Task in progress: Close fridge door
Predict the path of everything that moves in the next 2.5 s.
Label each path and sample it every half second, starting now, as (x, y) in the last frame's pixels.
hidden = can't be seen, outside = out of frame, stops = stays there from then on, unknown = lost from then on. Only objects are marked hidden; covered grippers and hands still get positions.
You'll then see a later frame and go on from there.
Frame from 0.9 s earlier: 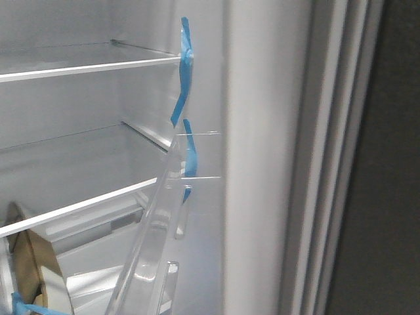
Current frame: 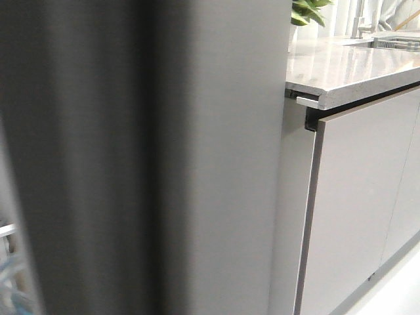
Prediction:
dark gray fridge door: (147, 152) (142, 154) (138, 155) stops

